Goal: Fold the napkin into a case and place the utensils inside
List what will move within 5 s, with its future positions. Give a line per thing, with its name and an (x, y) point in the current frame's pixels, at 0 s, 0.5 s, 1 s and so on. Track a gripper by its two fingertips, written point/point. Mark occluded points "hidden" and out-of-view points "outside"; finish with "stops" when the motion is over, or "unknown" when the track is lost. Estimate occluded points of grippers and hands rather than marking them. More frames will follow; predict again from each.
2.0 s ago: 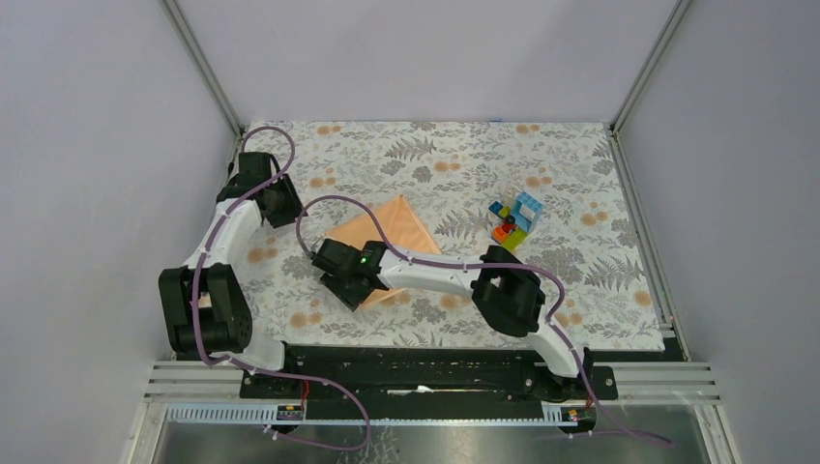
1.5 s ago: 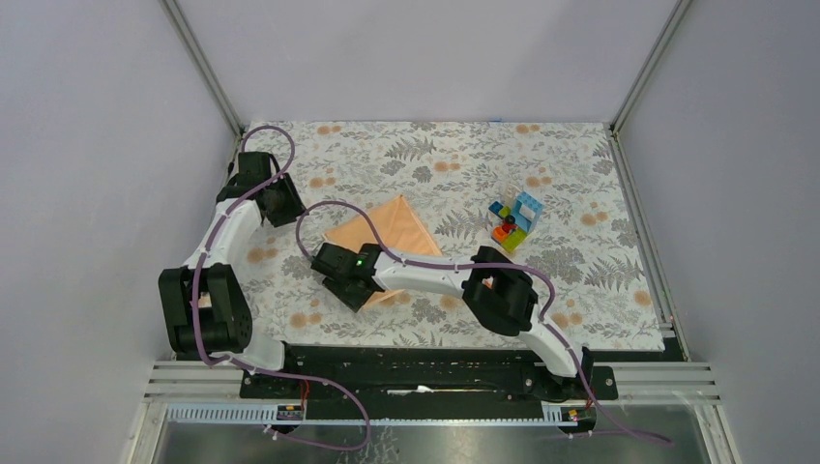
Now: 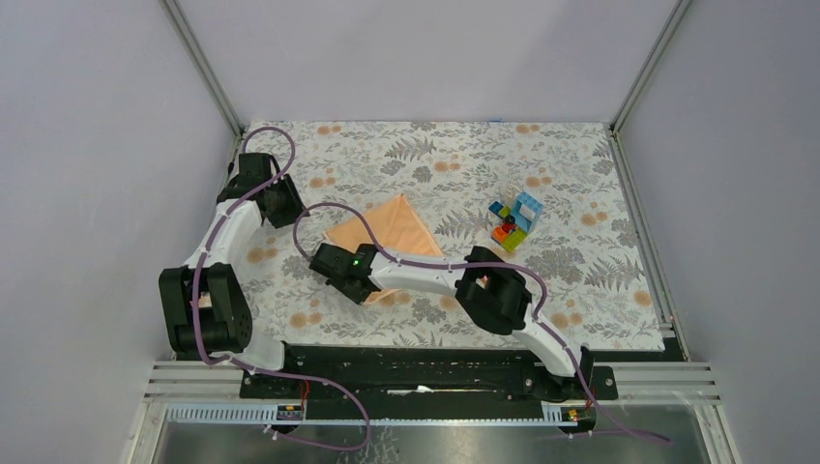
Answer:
peach cloth napkin: (382, 249) (383, 243) (381, 244) (381, 245) (358, 252) (258, 274) (319, 280) (341, 265) (350, 263) (360, 262) (374, 261)
robot's left gripper: (296, 219)/(308, 213) (306, 250)/(323, 229) (330, 254)/(337, 229) (334, 252)/(337, 237) (316, 228)/(316, 228) (274, 204)/(274, 204) (348, 229)/(348, 229) (378, 212)/(398, 204) (350, 244)/(377, 236) (342, 256)/(371, 248) (335, 235)/(349, 222)
robot's right gripper: (364, 292)/(364, 292) (369, 285)/(369, 285) (366, 278)/(366, 278) (365, 277)/(365, 277) (347, 283)/(347, 283) (282, 274)/(282, 274) (370, 284)/(370, 284) (399, 290)/(411, 289) (394, 279)/(408, 278) (415, 277)/(415, 277) (420, 248)/(442, 242)

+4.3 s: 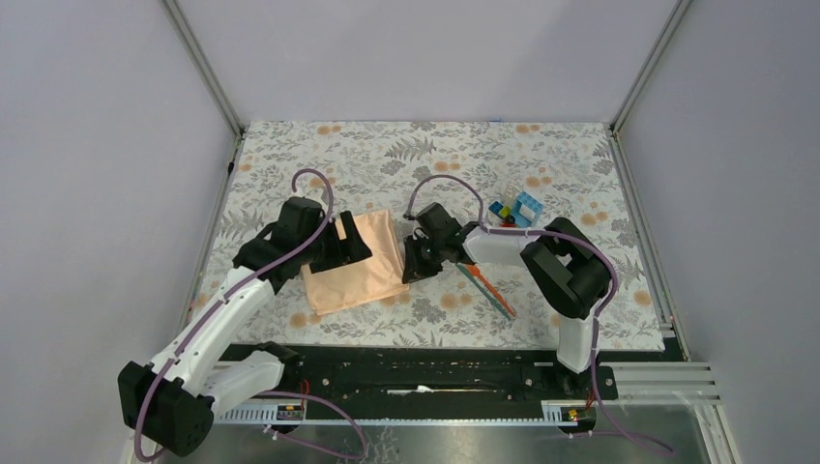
peach cloth napkin: (355, 263) (369, 261) (378, 261) (378, 261) (378, 260) (384, 260) (396, 259) stops
robot's left gripper: (342, 260)/(370, 252) (328, 239)/(347, 224) (335, 234)/(340, 228) (323, 243)/(328, 236) (322, 241)/(334, 228) (318, 239)/(334, 224) (308, 232)/(328, 218) (295, 233)/(318, 218) (295, 235)/(317, 220) (289, 236)/(313, 221) (302, 266)/(320, 243)
robot's right gripper: (405, 281)/(408, 280) (431, 264)/(449, 260) (371, 207)/(380, 207) (388, 208)/(396, 210) (394, 217)/(412, 217) (420, 267)/(434, 267) (408, 269)/(436, 251) (394, 317)/(409, 296) (392, 318)/(404, 300) (401, 303)/(401, 302) (387, 306)/(387, 306)

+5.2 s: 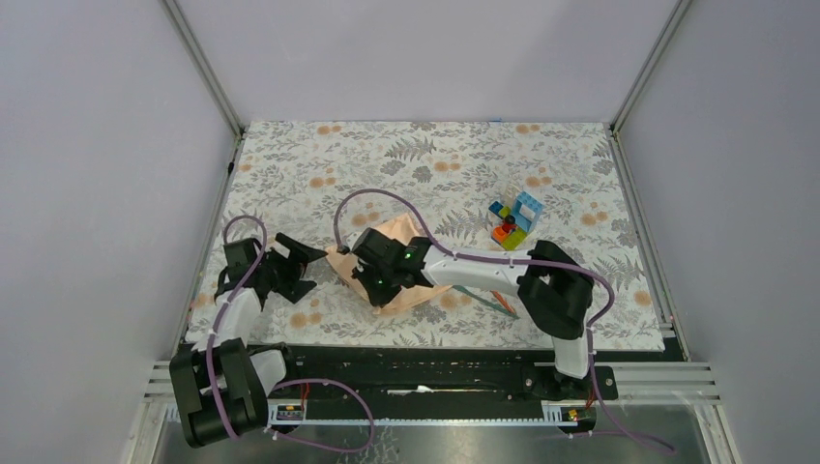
peach cloth napkin: (391, 265) (391, 265) (391, 265) (381, 269) (367, 275) (377, 274) (387, 273) (390, 273) (393, 269) stops
robot's left gripper: (315, 281)/(325, 253) (327, 274)/(332, 248) (331, 262)/(335, 246) (322, 255)/(323, 252) (290, 259)/(291, 258) (317, 236)/(317, 236) (350, 234)/(350, 234) (365, 237)/(365, 237) (368, 233)/(368, 233) (366, 235)/(373, 232) (351, 204)/(355, 201)
robot's right gripper: (374, 301)/(374, 301) (373, 296)/(373, 296) (371, 294)/(371, 294) (367, 294)/(367, 294) (348, 315)/(348, 315) (370, 307)/(370, 307) (380, 311)/(380, 311) (390, 313)/(390, 313) (391, 300)/(409, 288) (402, 288)/(406, 286) (408, 284)/(408, 284)

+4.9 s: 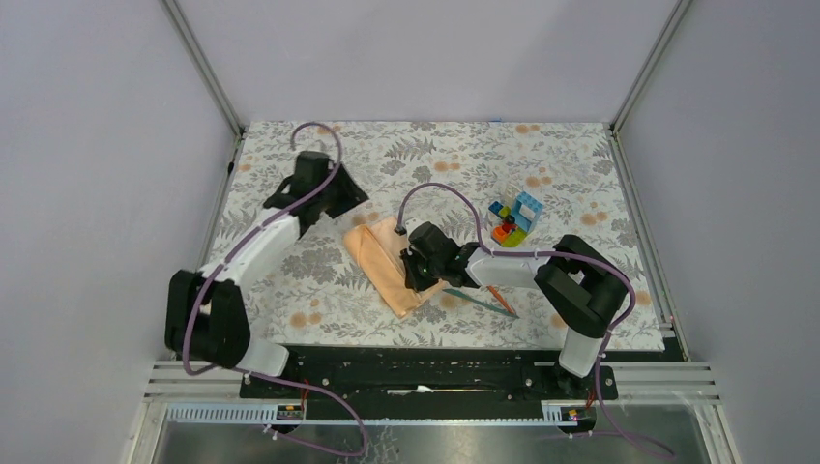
robot's left gripper: (355, 204)/(365, 198) (360, 234)/(360, 234) (361, 236)/(361, 236) (361, 238)/(361, 238) (361, 237)/(361, 237) (362, 235)/(362, 235) (357, 225)/(365, 218) (351, 227)/(366, 217) (375, 270)/(400, 264) (413, 289)/(440, 288) (398, 291)/(427, 290)
robot's right gripper: (408, 284)/(408, 284) (408, 284)/(408, 284) (398, 282)/(413, 273) (338, 274)/(352, 266) (357, 283)/(367, 281) (385, 312)/(396, 309) (410, 256)/(429, 253) (423, 253)/(435, 256) (412, 267)/(433, 272) (456, 250)/(482, 255) (458, 258)/(484, 263)

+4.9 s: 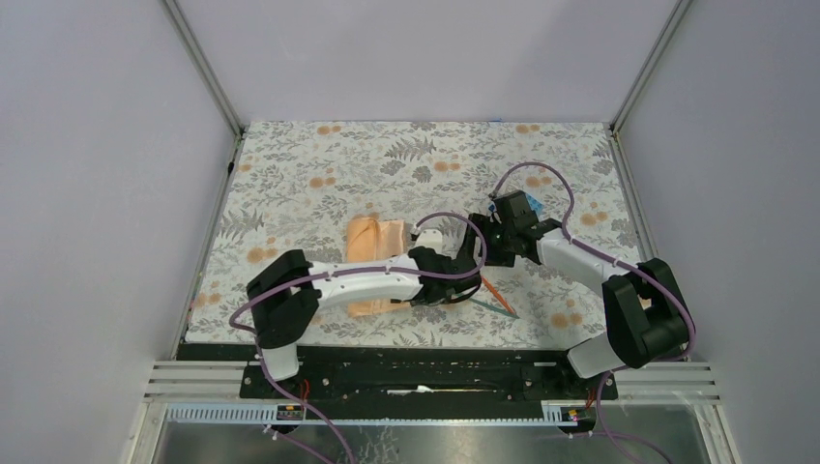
peach cloth napkin: (379, 267) (379, 267) (379, 267) (379, 267) (381, 268) (382, 268) (385, 268) (395, 266) (406, 264) (388, 272) (374, 280)
robot's left gripper: (399, 291)/(431, 291) (400, 290)/(420, 289) (402, 298)/(409, 298) (399, 289)/(399, 289) (398, 293)/(398, 293) (400, 292)/(400, 292) (405, 290)/(405, 290) (435, 289)/(435, 289) (432, 298)/(432, 298) (414, 297)/(414, 297) (395, 306)/(396, 306)
robot's right gripper: (458, 257)/(484, 262) (458, 256)/(483, 261) (454, 258)/(480, 263) (426, 250)/(446, 260) (394, 254)/(410, 268) (397, 243)/(404, 249) (406, 242)/(406, 242) (428, 231)/(428, 231) (422, 233)/(422, 233) (394, 236)/(394, 236) (370, 250)/(370, 250)

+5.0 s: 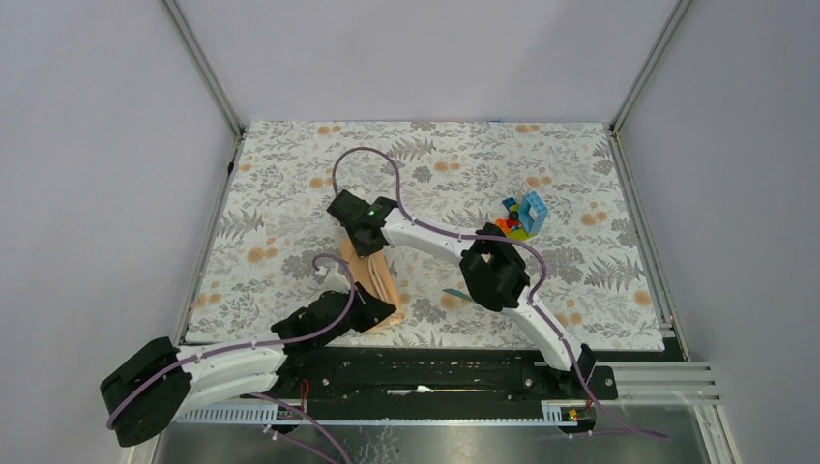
robot's left gripper: (393, 308)/(395, 307) (367, 298)/(382, 290) (338, 288)/(348, 276) (355, 281)/(356, 280) (357, 282)/(359, 280) (343, 264)/(347, 260) (344, 254)/(346, 252) (332, 255)/(340, 246) (339, 251)/(349, 237) (349, 252)/(359, 241) (350, 251)/(350, 251)
robot's right gripper: (369, 251)/(369, 251) (364, 252)/(364, 252) (367, 253)/(367, 253) (358, 256)/(358, 256) (357, 265)/(357, 265) (361, 264)/(365, 264) (354, 256)/(362, 254) (356, 264)/(356, 264) (356, 266)/(356, 266) (357, 266)/(357, 266) (353, 265)/(362, 257)

